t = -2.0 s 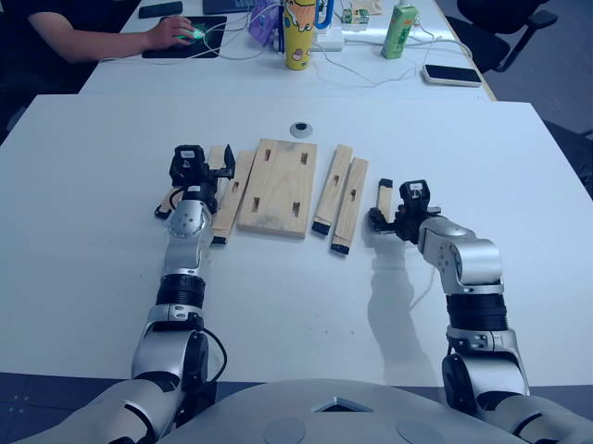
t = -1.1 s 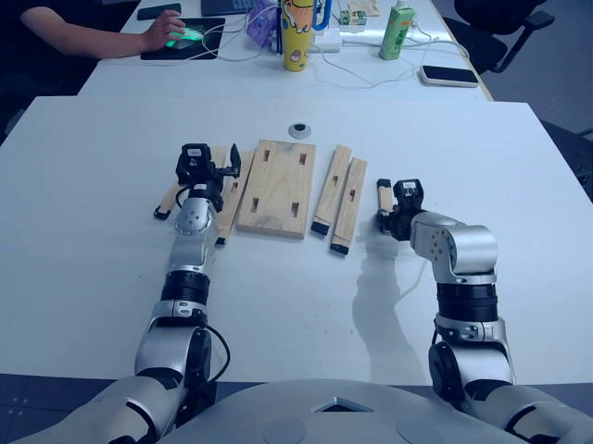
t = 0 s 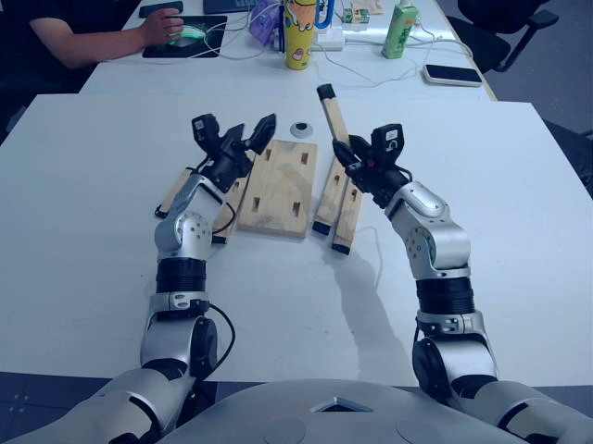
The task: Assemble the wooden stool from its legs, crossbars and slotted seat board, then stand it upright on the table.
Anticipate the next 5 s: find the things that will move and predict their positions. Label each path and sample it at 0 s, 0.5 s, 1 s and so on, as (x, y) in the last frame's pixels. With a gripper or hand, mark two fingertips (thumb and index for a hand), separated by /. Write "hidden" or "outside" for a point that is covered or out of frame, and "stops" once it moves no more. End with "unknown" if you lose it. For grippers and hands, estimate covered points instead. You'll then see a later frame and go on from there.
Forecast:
short wooden crossbar with black ends: (336, 124) (311, 123) (299, 130) (299, 134) (288, 134) (242, 133) (216, 164) (214, 162) stops
left gripper: (244, 124)/(275, 114) (291, 94)/(300, 88) (284, 90)/(295, 96) (280, 96)/(290, 101) (267, 96)/(277, 101) (216, 96)/(226, 100) (193, 131)/(204, 136) stops
right gripper: (334, 142)/(351, 136) (311, 145)/(328, 137) (301, 153)/(317, 142) (302, 157)/(317, 143) (306, 163)/(322, 147) (323, 183)/(342, 164) (331, 181)/(352, 165) (330, 182)/(350, 165) (329, 182)/(349, 165) stops

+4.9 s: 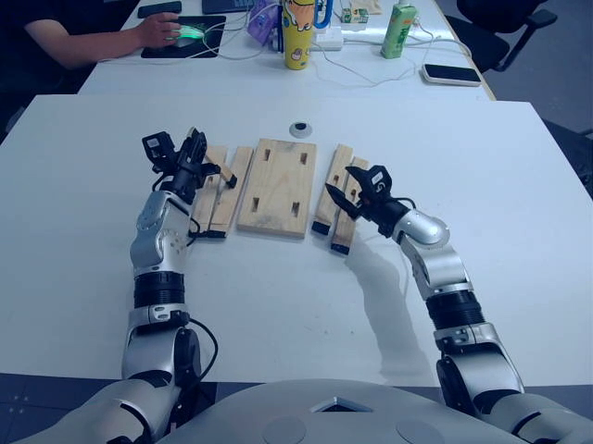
short wooden crossbar with black ends: (213, 158) (215, 157) (219, 157) (223, 157) (231, 157) (231, 157) (231, 157) (230, 158) (228, 159) (226, 160) (224, 162)
left gripper: (193, 129)/(203, 132) (196, 125)/(207, 130) (206, 129)/(216, 132) (212, 138)/(226, 138) (217, 145)/(239, 143) (195, 45)/(219, 47) (219, 26)/(227, 25) (222, 47)/(230, 46) (225, 68)/(234, 67) (225, 82)/(234, 80) (220, 80)/(230, 79)
right gripper: (325, 183)/(346, 167) (324, 184)/(345, 167) (321, 186)/(341, 169) (318, 189)/(337, 172) (317, 190)/(336, 173) (318, 188)/(337, 171) (315, 186)/(335, 171) stops

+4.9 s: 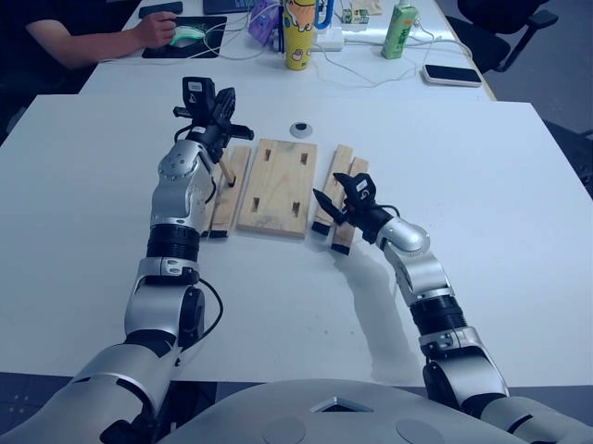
short wooden crossbar with black ends: (224, 162) (224, 160) (228, 160) (228, 159) (228, 149) (243, 94) (263, 72) (287, 95) (287, 105) (288, 111) (291, 110)
long wooden leg with black tip: (232, 191) (232, 191) (232, 191) (232, 191) (234, 180) (266, 132) (305, 113) (330, 138) (328, 145) (330, 149) (336, 142)
left gripper: (223, 90)/(233, 88) (206, 43)/(221, 42) (206, 130)/(237, 131) (216, 135)/(232, 135) (218, 125)/(229, 125) (222, 59)/(237, 66) (233, 26)/(252, 39) (257, 45)/(276, 61) (255, 56)/(274, 70) (258, 64)/(271, 70) (264, 122)/(277, 135)
right gripper: (313, 189)/(333, 174) (317, 190)/(336, 175) (320, 193)/(339, 178) (316, 192)/(334, 176) (315, 190)/(334, 176) (342, 149)/(354, 144) (359, 113)/(371, 103) (347, 103)/(365, 85) (351, 104)/(364, 93) (354, 108)/(362, 102) (357, 103)/(364, 96)

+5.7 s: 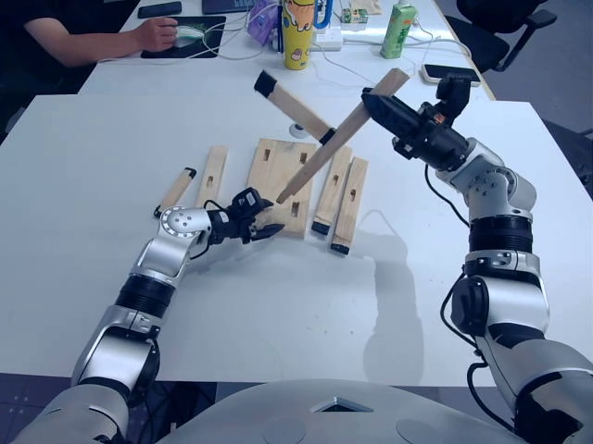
slotted wooden seat board: (278, 188) (278, 188) (278, 188) (283, 188) (287, 188) (290, 182) stops
short wooden crossbar with black ends: (296, 109) (284, 136) (273, 164) (271, 168) (269, 170) (271, 161) (273, 158) (275, 158) (279, 160) (284, 164) (284, 164)
long wooden leg with black tip: (345, 132) (335, 147) (324, 161) (318, 168) (314, 172) (316, 163) (318, 160) (320, 159) (324, 159) (331, 160) (331, 160)
left gripper: (272, 203)/(284, 226) (271, 203)/(284, 225) (271, 202)/(283, 225) (270, 208)/(282, 229) (269, 213)/(281, 232) (271, 207)/(284, 225) (273, 204)/(287, 221) (275, 202)/(290, 219) (282, 206)/(298, 222) (292, 214)/(309, 229) (292, 214)/(309, 229)
right gripper: (362, 95)/(366, 89) (341, 123)/(345, 108) (321, 151)/(324, 127) (311, 159)/(317, 135) (314, 157)/(322, 134) (366, 115)/(372, 99) (405, 31)/(413, 26) (385, 107)/(384, 90) (359, 163)/(368, 147) (329, 204)/(359, 199) (327, 209)/(350, 204)
human hand: (177, 21)/(177, 31) (177, 22)/(177, 31) (177, 23)/(177, 32) (180, 32)/(180, 41) (182, 39)/(182, 48) (182, 36)/(182, 45) (183, 35)/(183, 43) (187, 34)/(187, 43) stops

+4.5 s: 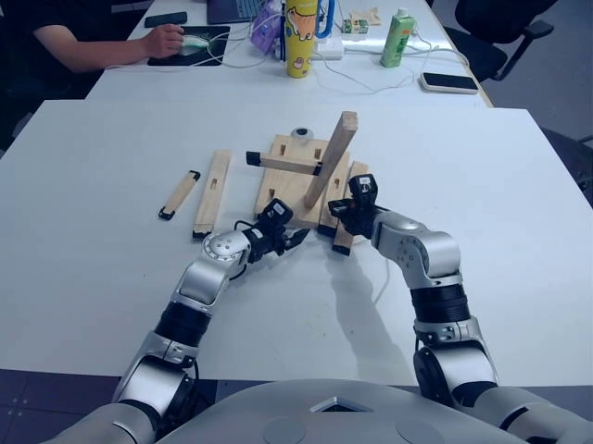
slotted wooden seat board: (293, 180) (293, 180) (292, 181) (292, 183) (292, 183) (290, 183) (287, 182) (281, 179) stops
long wooden leg with black tip: (335, 193) (335, 193) (338, 193) (346, 190) (344, 189) (345, 186) (347, 170) (357, 106) (362, 203) (345, 192) (340, 200)
long wooden leg with black tip: (352, 209) (352, 207) (360, 209) (371, 209) (374, 209) (375, 209) (376, 208) (380, 204) (385, 203) stops
left gripper: (292, 214)/(309, 229) (292, 214)/(309, 229) (292, 214)/(309, 230) (292, 216)/(309, 231) (292, 216)/(310, 231) (293, 216)/(311, 232) (291, 217)/(309, 233) (279, 222)/(295, 239) (272, 225)/(288, 241) (271, 226)/(286, 241) (273, 230)/(288, 246)
right gripper: (329, 204)/(359, 199) (327, 209)/(350, 204) (334, 211)/(357, 207) (346, 210)/(367, 206) (338, 218)/(359, 213) (340, 214)/(360, 209) (346, 190)/(365, 187) (365, 87)/(386, 88) (339, 174)/(358, 166) (348, 210)/(375, 204) (346, 231)/(368, 219)

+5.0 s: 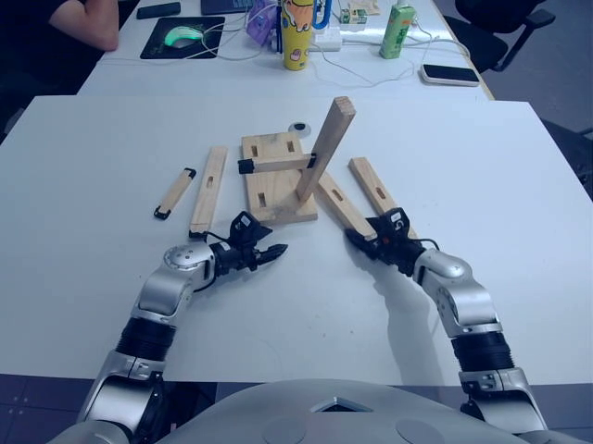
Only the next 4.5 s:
long wooden leg with black tip: (340, 200) (335, 196) (350, 165) (396, 60) (349, 91) (302, 122) (296, 146) (289, 170) (267, 179) (176, 140)
left gripper: (273, 230)/(288, 246) (274, 229)/(289, 245) (276, 227)/(291, 243) (279, 210)/(293, 226) (268, 162)/(273, 178) (257, 115)/(254, 130) (261, 125)/(259, 139) (265, 136)/(265, 148) (249, 141)/(253, 153) (158, 107)/(170, 122)
right gripper: (346, 231)/(368, 219) (333, 214)/(353, 202) (349, 184)/(370, 176) (393, 82)/(417, 84) (365, 131)/(382, 123) (337, 179)/(347, 162) (332, 198)/(340, 177) (327, 216)/(333, 193) (328, 218)/(323, 196) (312, 213)/(324, 198)

